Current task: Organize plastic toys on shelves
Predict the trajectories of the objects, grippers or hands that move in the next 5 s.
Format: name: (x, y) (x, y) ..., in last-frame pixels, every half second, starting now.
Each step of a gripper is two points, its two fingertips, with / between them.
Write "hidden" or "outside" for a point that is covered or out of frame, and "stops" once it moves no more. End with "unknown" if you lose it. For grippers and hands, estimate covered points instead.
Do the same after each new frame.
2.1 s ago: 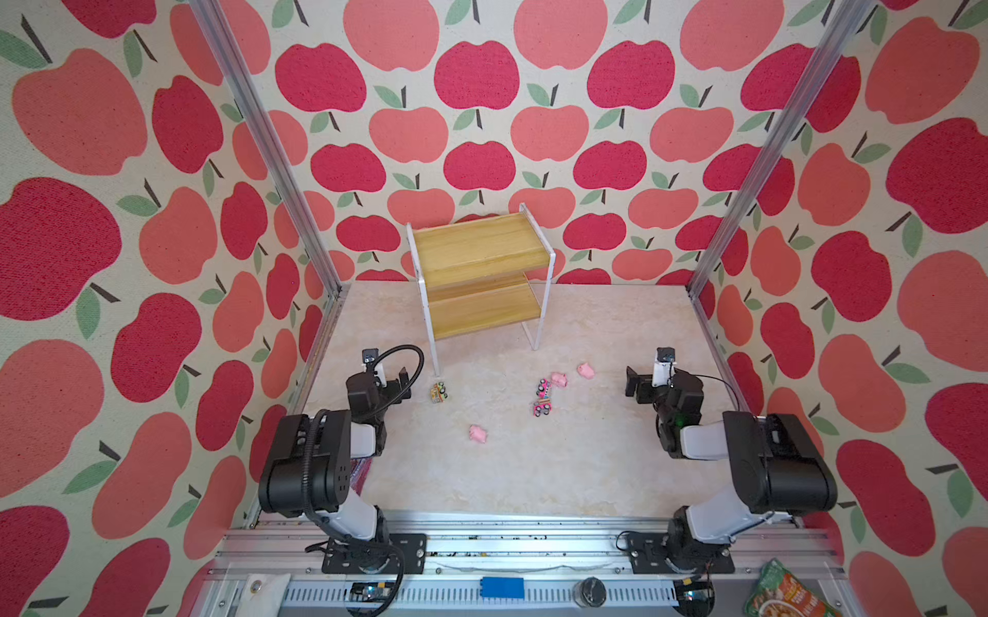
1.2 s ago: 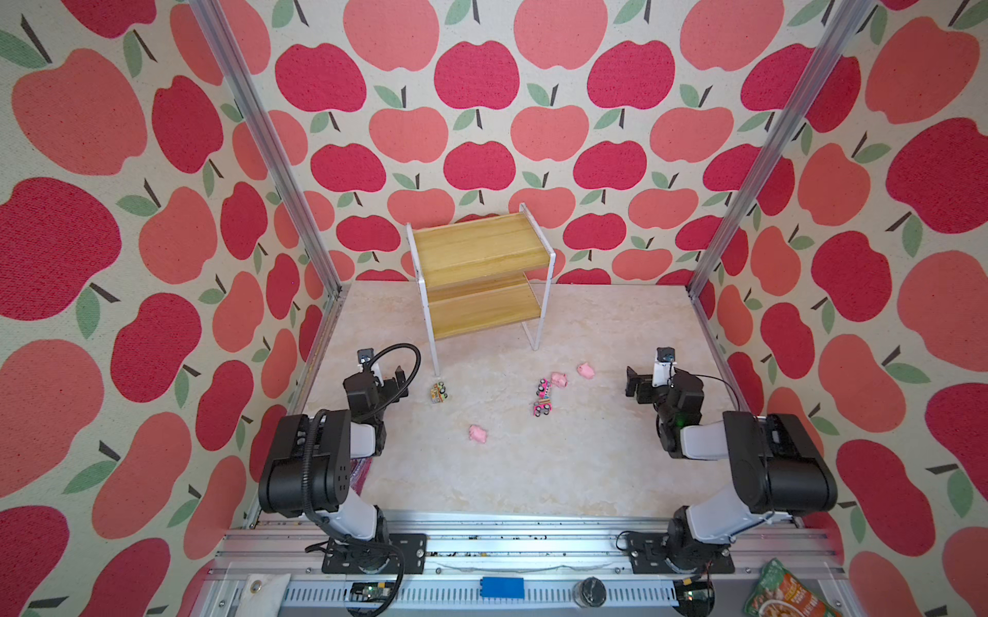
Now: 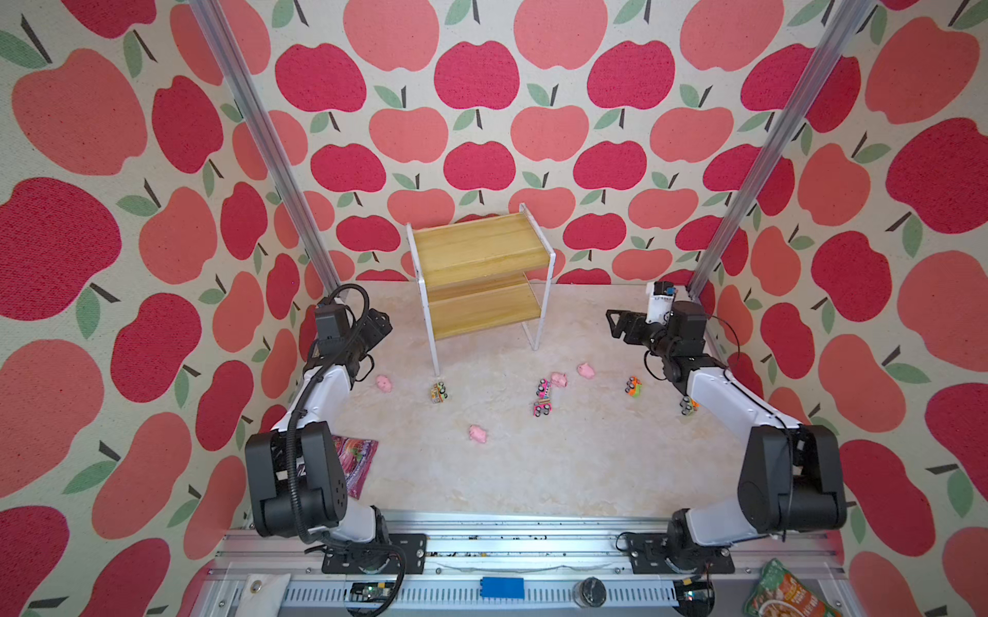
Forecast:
wooden shelf with white frame: (482, 285) (482, 285) (483, 284) (489, 281) (506, 279) stops
robot's left gripper: (366, 336)/(387, 316) (408, 323)/(416, 306) (424, 302)/(425, 296) (432, 291)/(433, 288) (450, 288)/(450, 285) (409, 294)/(414, 280) (388, 333)/(404, 318) (395, 372)/(413, 357) stops
robot's right gripper: (607, 312)/(634, 316) (585, 319)/(606, 323) (582, 323)/(603, 327) (581, 328)/(602, 331) (579, 330)/(601, 332) (571, 357)/(598, 354) (531, 410)/(552, 388) (490, 435)/(503, 406) (481, 443)/(492, 415) (476, 440)/(487, 413) (475, 432)/(486, 406)

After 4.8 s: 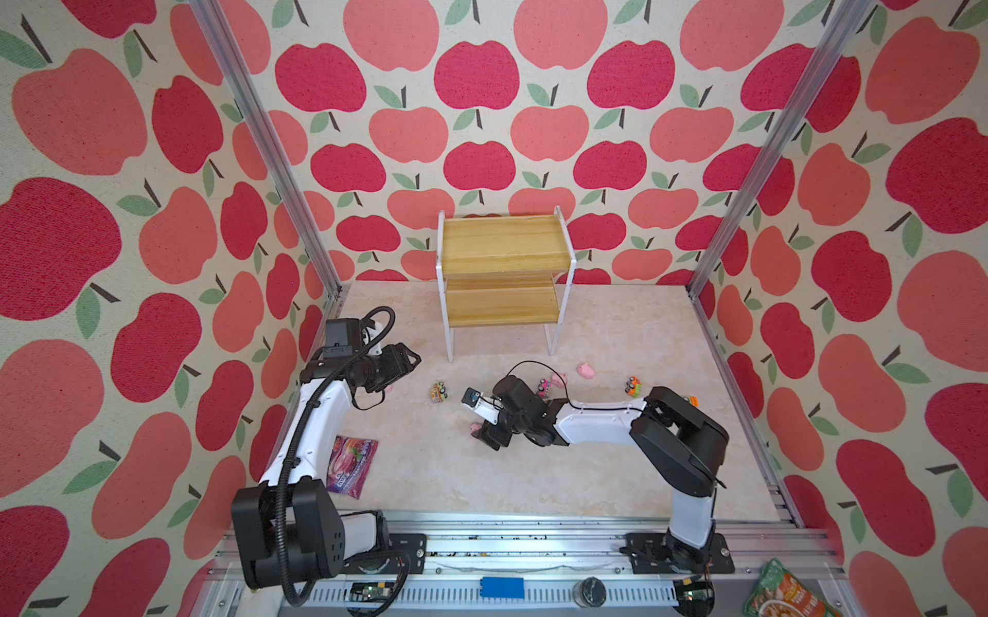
pink toy pig: (479, 429) (488, 416) (496, 410) (499, 406) (496, 407) (496, 406) (496, 401) (496, 396) hidden hidden hidden
robot's right gripper: (473, 435)/(485, 408) (482, 422)/(496, 397) (489, 404)/(505, 382) (493, 410)/(508, 388) (493, 420)/(507, 397) (496, 420)/(511, 397) (502, 411)/(517, 390) (502, 400)/(518, 381) (495, 389)/(513, 371) (497, 376)/(520, 363) (478, 396)/(500, 387)

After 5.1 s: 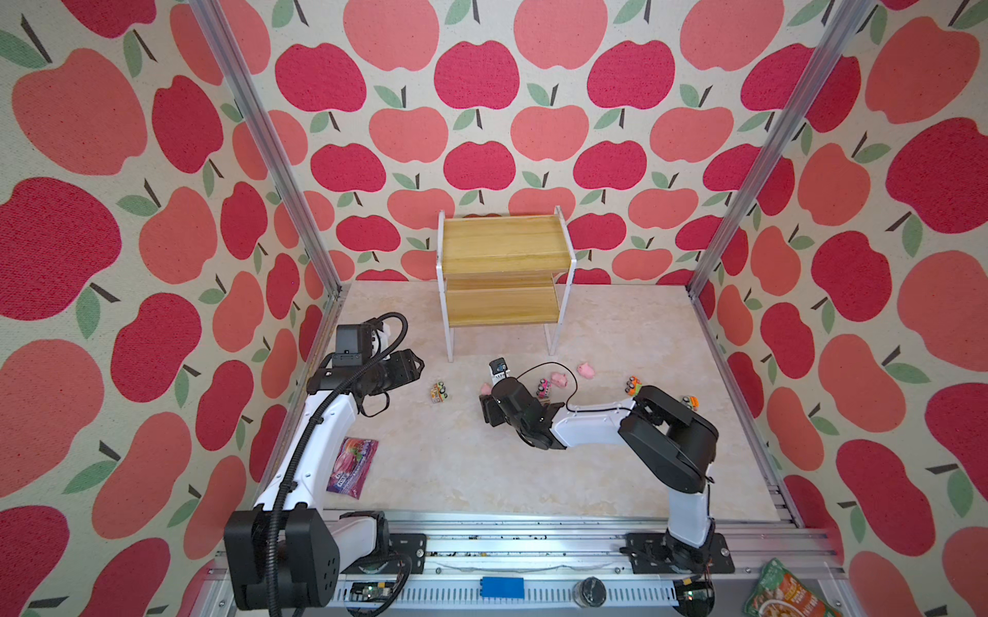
pink toy pig: (486, 390) (486, 392) (485, 393) (491, 380) (497, 366) (507, 344) (525, 313) (534, 304) stops
robot's right gripper: (480, 398)/(502, 389) (481, 395)/(499, 388) (477, 393)/(492, 386) (482, 391)/(487, 389) (480, 381)/(484, 378) (501, 346)/(505, 344) (521, 312)/(526, 310) (529, 306)/(535, 305) (532, 298)/(539, 297) (529, 298)/(541, 296) (521, 307)/(546, 301)

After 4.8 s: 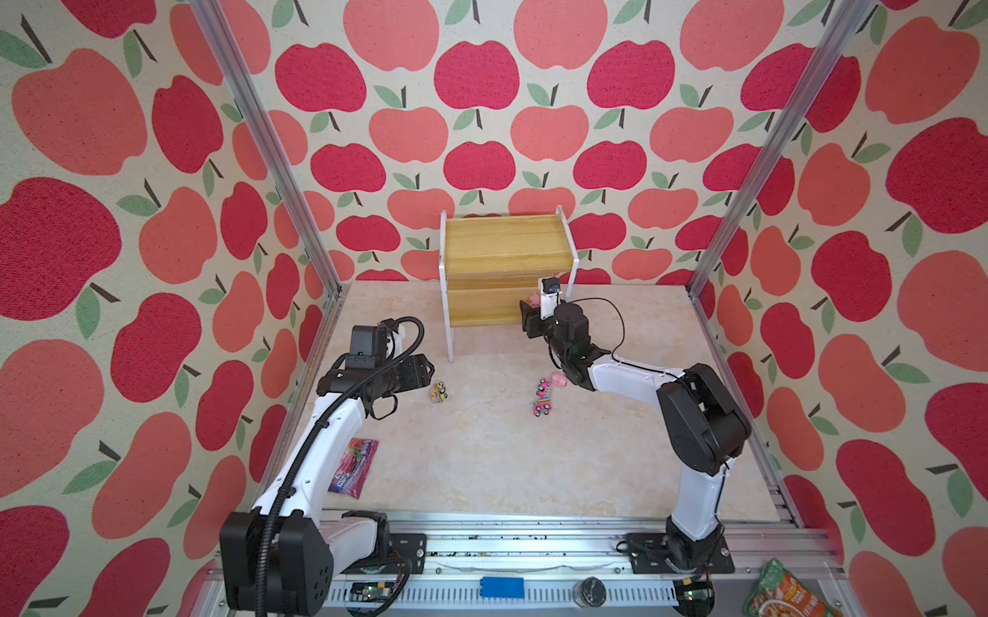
pink toy pig: hidden hidden hidden (383, 383) (388, 387) (430, 401) (472, 415) (481, 416) (482, 414) (480, 412) (474, 411)
robot's left gripper: (408, 375)/(433, 369) (393, 375)/(421, 367) (368, 396)/(391, 380) (370, 387)/(389, 371) (378, 389)/(386, 383) (409, 393)/(417, 389) (474, 411)/(484, 409) (465, 407)/(485, 402) (438, 389)/(458, 379) stops
robot's right gripper: (521, 302)/(543, 297) (517, 330)/(541, 321) (497, 391)/(516, 375) (498, 412)/(514, 393) (499, 413)/(515, 394) (517, 401)/(535, 386) (533, 406)/(552, 396) (521, 416)/(539, 403) (485, 419)/(500, 408) (476, 416)/(486, 411) (471, 413)/(477, 410)

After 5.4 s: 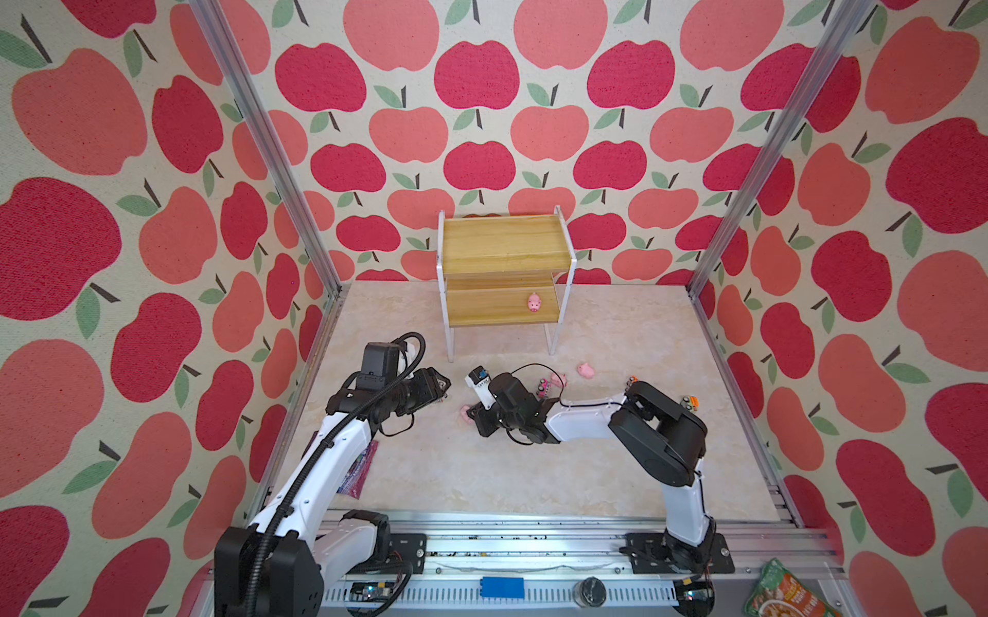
pink toy pig: (468, 413) hidden hidden hidden hidden (494, 403) (494, 403) (494, 398) (488, 390) stops
robot's left gripper: (432, 392)/(450, 383) (427, 390)/(445, 379) (425, 389)/(442, 379) (424, 392)/(441, 381) (425, 394)/(443, 384) (430, 399)/(449, 390) (429, 398)/(450, 390) (429, 396)/(449, 388) (431, 397)/(453, 389) (455, 401)/(479, 402) (469, 394)/(490, 402)
robot's right gripper: (468, 414)/(470, 412) (490, 401)/(492, 399) (493, 402)/(496, 398) (477, 424)/(484, 414) (483, 405)/(496, 392) (489, 413)/(507, 398) (492, 419)/(510, 405) (500, 408)/(519, 396) (498, 391)/(518, 381) (497, 391)/(516, 381) (511, 384)/(530, 371)

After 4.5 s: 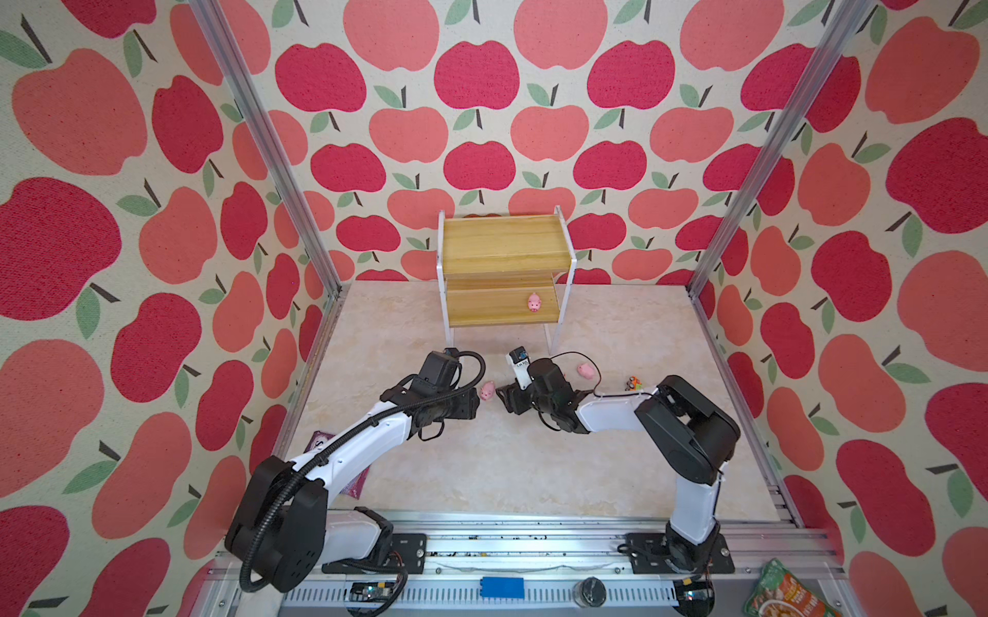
pink toy pig: (486, 390) (487, 388) (488, 386) (488, 386) (492, 383) (509, 341) hidden hidden hidden hidden (514, 299)
robot's left gripper: (455, 401)/(479, 402) (469, 394)/(490, 402) (476, 388)/(495, 396) (481, 389)/(494, 395) (492, 382)/(497, 384) (504, 345)/(512, 347) (506, 322)/(515, 323) (509, 308)/(518, 309) (510, 302)/(519, 303) (506, 301)/(523, 302) (494, 314)/(521, 317)
robot's right gripper: (497, 391)/(516, 381) (511, 384)/(530, 371) (533, 389)/(553, 376) (538, 389)/(558, 375) (546, 386)/(567, 374) (572, 384)/(595, 375) (575, 386)/(598, 376) stops

